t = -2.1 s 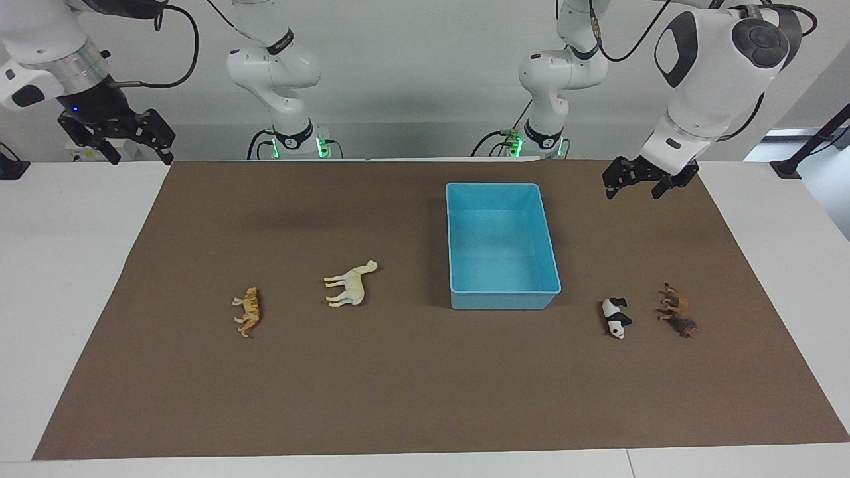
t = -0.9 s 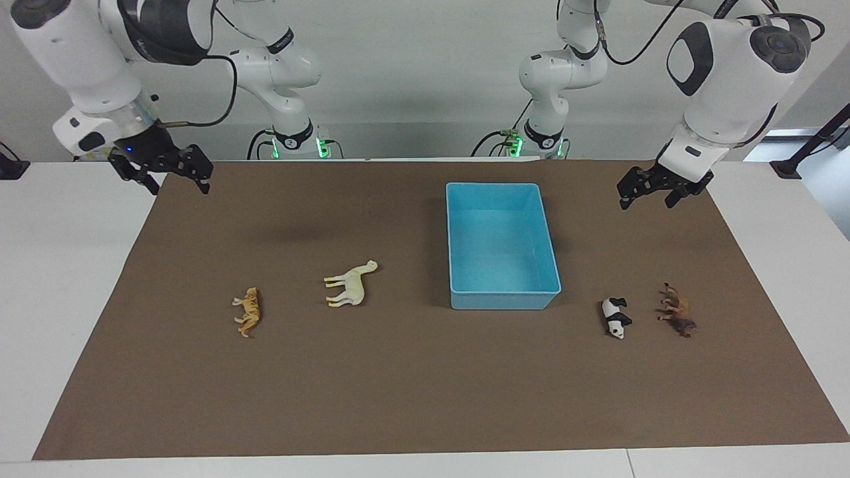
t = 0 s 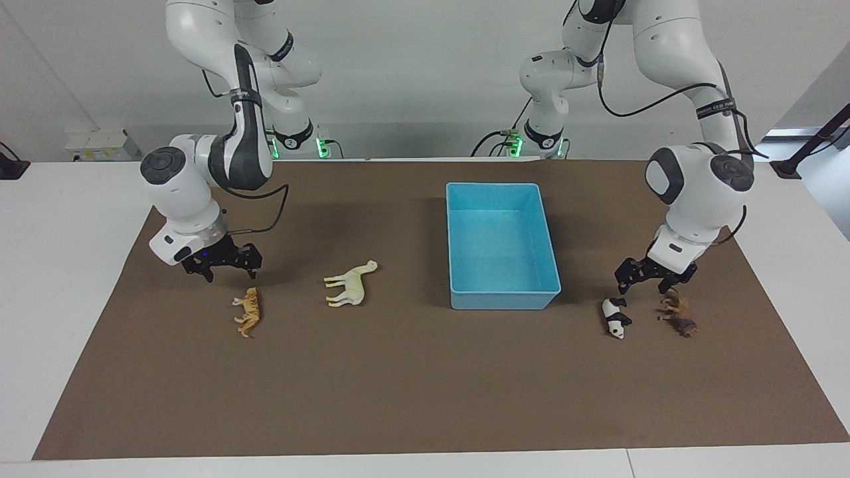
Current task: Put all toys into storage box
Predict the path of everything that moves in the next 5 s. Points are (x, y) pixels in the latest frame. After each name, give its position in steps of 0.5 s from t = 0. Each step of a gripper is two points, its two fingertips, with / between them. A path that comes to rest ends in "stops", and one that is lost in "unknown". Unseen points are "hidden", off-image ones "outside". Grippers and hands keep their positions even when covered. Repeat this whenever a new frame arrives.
orange toy tiger: (248, 311) (248, 311) (248, 311) (248, 312) (245, 313) (237, 297) (269, 262) (375, 225) (465, 203) (497, 233) (474, 248)
toy panda: (615, 316) (615, 316) (615, 316) (625, 314) (590, 280) (536, 257) (510, 256) stops
robot's left gripper: (626, 291)/(663, 290) (604, 309)/(638, 307) (604, 310)/(627, 309) (608, 308)/(626, 306) (597, 264)/(616, 260) (499, 237)/(518, 233) (497, 233)/(531, 225) (595, 250)/(631, 245) (670, 301)/(708, 295) (703, 321)/(737, 313) (687, 330)/(718, 323)
robot's right gripper: (212, 279)/(252, 276) (215, 296)/(255, 291) (223, 309)/(262, 303) (228, 310)/(265, 305) (242, 312)/(253, 311) (232, 307)/(244, 306) (265, 255)/(279, 254) (370, 222)/(383, 222) (470, 202)/(482, 202) (495, 234)/(506, 234) (474, 220)/(509, 226)

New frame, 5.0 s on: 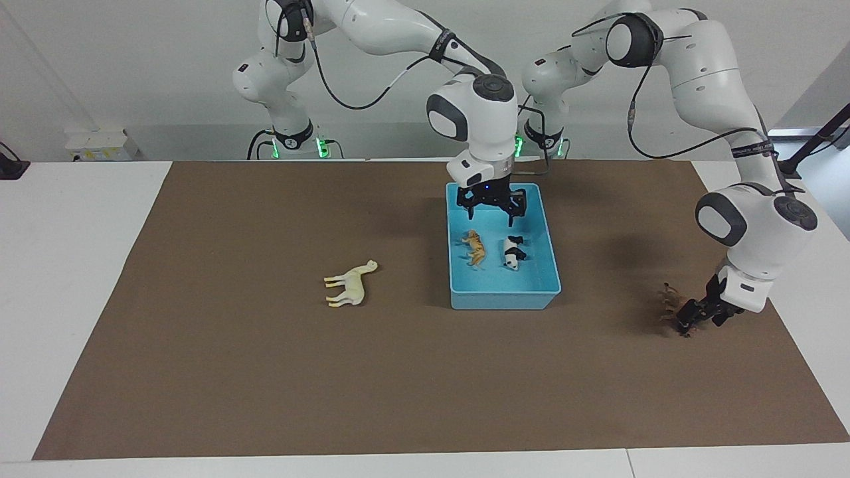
cream toy llama: (351, 284) (351, 284) (351, 284) (351, 284) (351, 286) (349, 287) (375, 254) (452, 214) (493, 213) (493, 234) (491, 228)
brown toy lion: (677, 311) (677, 310) (667, 299) (565, 243) (509, 240) (494, 264) stops
robot's left gripper: (687, 330)/(718, 323) (679, 328)/(699, 323) (663, 318)/(677, 313) (564, 264)/(578, 255) (503, 253)/(517, 245) (496, 246)/(528, 232) (582, 214)/(620, 207) (603, 200)/(644, 197) stops
robot's right gripper: (474, 220)/(509, 226) (382, 257)/(422, 264) (343, 278)/(381, 280) (335, 284)/(372, 285) (333, 290)/(367, 290) (345, 293)/(361, 292) (362, 255)/(381, 256) (458, 216)/(477, 215) (499, 223)/(517, 222) (481, 221)/(520, 222) (354, 239)/(397, 245)

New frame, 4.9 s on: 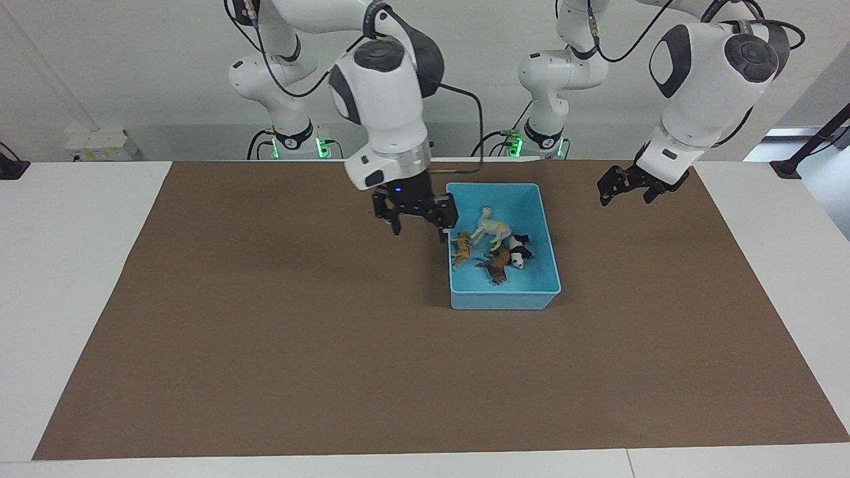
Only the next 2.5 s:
robot's right gripper: (402, 233)/(444, 240) (215, 260)/(263, 258) (141, 217)/(190, 214) (135, 182)/(183, 180) (117, 163)/(167, 163) (122, 167)/(171, 166)

